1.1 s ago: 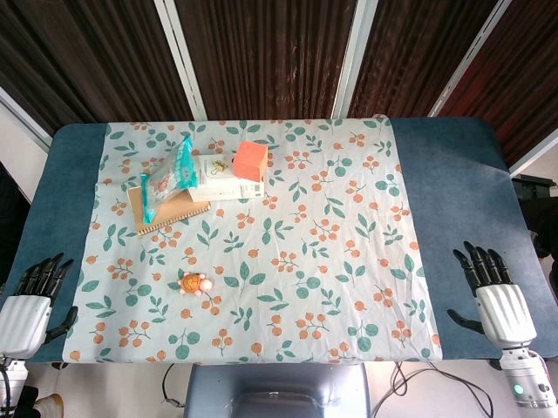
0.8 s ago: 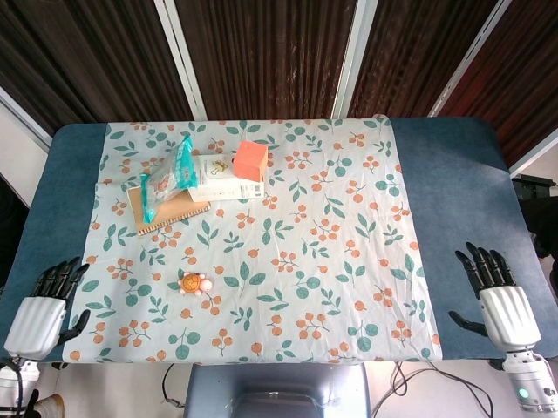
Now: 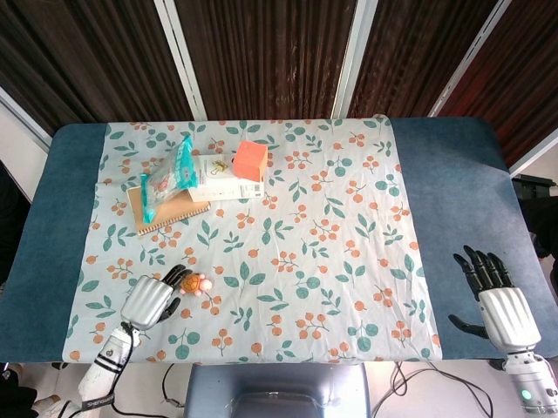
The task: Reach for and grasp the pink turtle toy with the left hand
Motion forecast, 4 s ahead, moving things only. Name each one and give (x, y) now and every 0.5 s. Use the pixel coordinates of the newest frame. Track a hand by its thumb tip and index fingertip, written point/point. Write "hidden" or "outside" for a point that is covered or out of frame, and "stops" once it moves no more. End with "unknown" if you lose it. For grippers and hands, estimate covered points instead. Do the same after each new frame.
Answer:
left robot hand: (178, 299)/(191, 271) (187, 299)/(199, 275) (187, 295)/(196, 276) (189, 292)/(194, 277) (189, 293)/(198, 273) (189, 293)/(198, 271) (189, 290)/(193, 275) (190, 292)/(196, 273) (189, 293)/(201, 259)
right robot hand: (450, 316)/(454, 254) (454, 314)/(461, 253) (456, 314)/(464, 253) (458, 314)/(466, 252) (460, 313)/(469, 251) stops

